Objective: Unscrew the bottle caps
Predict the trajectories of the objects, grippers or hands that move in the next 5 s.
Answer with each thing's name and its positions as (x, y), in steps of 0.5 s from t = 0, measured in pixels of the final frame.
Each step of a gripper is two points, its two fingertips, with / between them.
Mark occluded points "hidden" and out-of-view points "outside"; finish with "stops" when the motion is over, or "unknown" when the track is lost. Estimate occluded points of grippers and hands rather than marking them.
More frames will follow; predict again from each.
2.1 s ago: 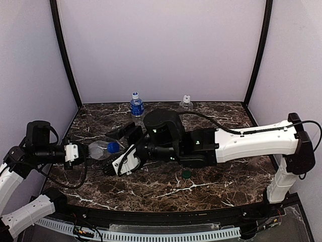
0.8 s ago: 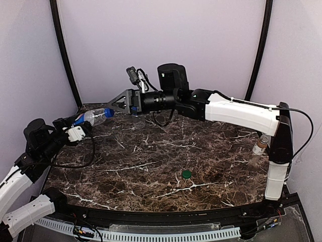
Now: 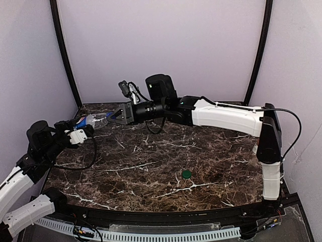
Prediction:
Pepsi bottle with blue label: (85, 123) (90, 142) (91, 159) (90, 141) (88, 126) (86, 126) (86, 126) (86, 127) (90, 136) (94, 155) (95, 159)
blue bottle cap: (111, 116) (114, 138) (115, 162) (113, 138) (111, 118) (112, 121) (113, 122) (113, 122) (114, 126) hidden (122, 157)
robot's left gripper: (80, 117)/(85, 126) (92, 140)/(94, 151) (95, 154)/(95, 165) (94, 142)/(96, 152) (82, 123)/(87, 131) (80, 120)/(84, 129) (80, 120)/(84, 129) (81, 121)/(85, 129) (87, 130)/(90, 139) (97, 154)/(98, 164) (97, 156)/(97, 166)
robot's right gripper: (108, 120)/(111, 120) (113, 148)/(113, 139) (118, 166)/(113, 160) (115, 156)/(109, 125) (111, 108)/(123, 96) (107, 123)/(119, 122) (108, 120)/(115, 121) (109, 123)/(113, 123) (111, 134)/(115, 131) (120, 165)/(116, 157) (121, 160)/(115, 157)

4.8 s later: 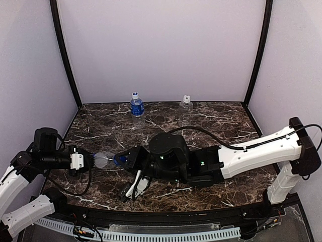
Pepsi bottle with blue label: (95, 160) (96, 156) (96, 151) (91, 140) (89, 135) (90, 136) (93, 140) (94, 142) (103, 145) (177, 131) (238, 132)
blue bottle cap: (120, 160) (127, 153) (147, 128) hidden hidden (167, 177) stops
robot's left gripper: (97, 156)/(97, 166) (97, 151)/(98, 161) (96, 147)/(99, 157) (93, 142)/(97, 146) (92, 140)/(97, 143) (93, 140)/(97, 144) (98, 144)/(100, 151) (99, 145)/(101, 153) (98, 141)/(102, 159) (98, 141)/(103, 159) (97, 143)/(103, 159)
robot's right gripper: (121, 161)/(115, 157) (126, 156)/(122, 150) (145, 126)/(147, 118) (162, 169)/(166, 165) (165, 180)/(169, 176) (151, 176)/(167, 163) (98, 102)/(109, 92) (86, 118)/(90, 113) (92, 119)/(96, 115) (163, 103)/(168, 101) (235, 110)/(240, 110)

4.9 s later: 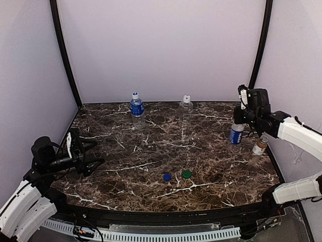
Pepsi bottle with blue label: (236, 133) (248, 129) stops
clear unlabeled bottle: (186, 118) (186, 118) (186, 118) (186, 118) (186, 118) (186, 118) (186, 118) (186, 118) (180, 120) (135, 144) (107, 152)
white bottle cap: (187, 99) (187, 99) (187, 99) (187, 99) (187, 99) (187, 99) hidden hidden hidden (120, 134) (115, 130)
robot's left gripper: (97, 143)/(103, 159) (96, 142)/(103, 159) (96, 142)/(103, 159) (96, 143)/(103, 159) (96, 143)/(103, 159) (75, 136)/(91, 140) (66, 136)/(83, 138) (68, 136)/(85, 139) (74, 135)/(90, 140) (99, 136)/(103, 157) (106, 149)/(107, 168)
robot's right gripper: (235, 110)/(240, 110) (251, 109)/(256, 109) (251, 108)/(256, 108) (247, 110)/(261, 111) (245, 100)/(264, 101) (197, 80)/(213, 78) (179, 99)/(192, 96) (183, 102)/(188, 101) (181, 100)/(186, 98) (131, 126)/(134, 121) (110, 138)/(111, 133)

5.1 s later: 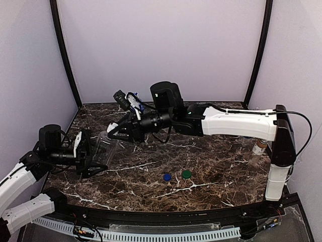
clear unlabeled bottle: (103, 150) (102, 148) (91, 124) (87, 119) (86, 115) (86, 117) (86, 120) (87, 123) (94, 148) (95, 148) (91, 133)
white bottle cap: (113, 129) (112, 127) (110, 117) (109, 116) (109, 114) (109, 116) (110, 118) (110, 120) (114, 147) (114, 145) (110, 128)
robot's left gripper: (106, 150)/(107, 167) (105, 150)/(106, 164) (85, 119)/(91, 134) (80, 107)/(83, 121) (80, 106)/(84, 120) (81, 108)/(84, 121) (82, 109)/(85, 122) (85, 115)/(89, 130) (94, 141)/(94, 157) (93, 140)/(94, 156) (86, 123)/(92, 137)
robot's right gripper: (109, 137)/(110, 132) (108, 137)/(111, 129) (114, 123)/(125, 118) (106, 119)/(114, 119) (107, 117)/(110, 117) (106, 118)/(111, 119) (107, 119)/(110, 119) (106, 126)/(109, 120) (116, 157)/(112, 149) (118, 152)/(107, 138) (112, 141)/(116, 107)

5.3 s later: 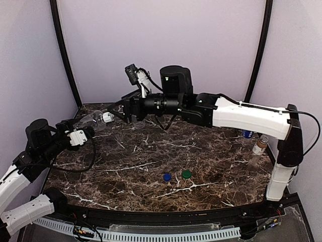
clear unlabeled bottle: (89, 124) (89, 124) (89, 125) (91, 129) (94, 139) (97, 150) (96, 142) (92, 138) (89, 136) (88, 135) (91, 139)
white bottle cap: (108, 117) (109, 118) (110, 119) (113, 124) (115, 136) (125, 146) hidden (200, 171) (204, 175) (208, 173) (210, 172)
robot's left gripper: (82, 117)/(88, 131) (83, 117)/(88, 130) (84, 118)/(90, 131) (85, 120)/(90, 133) (92, 133)/(96, 147) (96, 144)/(97, 159) (95, 140)/(98, 156) (91, 139)/(99, 147) (90, 139)/(97, 145) (90, 139)/(97, 145) (92, 141)/(98, 148)
robot's right gripper: (108, 110)/(121, 100) (103, 123)/(110, 123) (104, 123)/(110, 123) (106, 125)/(110, 125) (110, 144)/(113, 137) (119, 155)/(117, 145) (139, 130)/(139, 120) (188, 164)/(193, 159) (199, 178)/(205, 175) (202, 174)/(209, 171) (184, 153)/(198, 145)

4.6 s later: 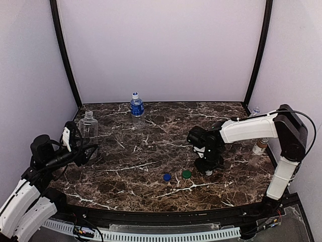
clear unlabeled bottle: (88, 135) (93, 140) (94, 143) (95, 144) (95, 144) (147, 125) (219, 109) (229, 114) (234, 116) stops
robot's left gripper: (89, 139)/(97, 145) (94, 143)/(100, 151) (97, 146)/(101, 156) (97, 147)/(101, 156) (97, 147)/(102, 157) (94, 142)/(102, 157) stops
robot's right gripper: (200, 175)/(212, 169) (158, 142)/(173, 131) (91, 110)/(103, 99) (90, 126)/(97, 121) (92, 126)/(95, 124) (147, 105)/(151, 104) (221, 92)/(225, 91) (228, 99)/(232, 99) (232, 100)/(236, 99) (231, 100)/(239, 100) (229, 102)/(243, 100)

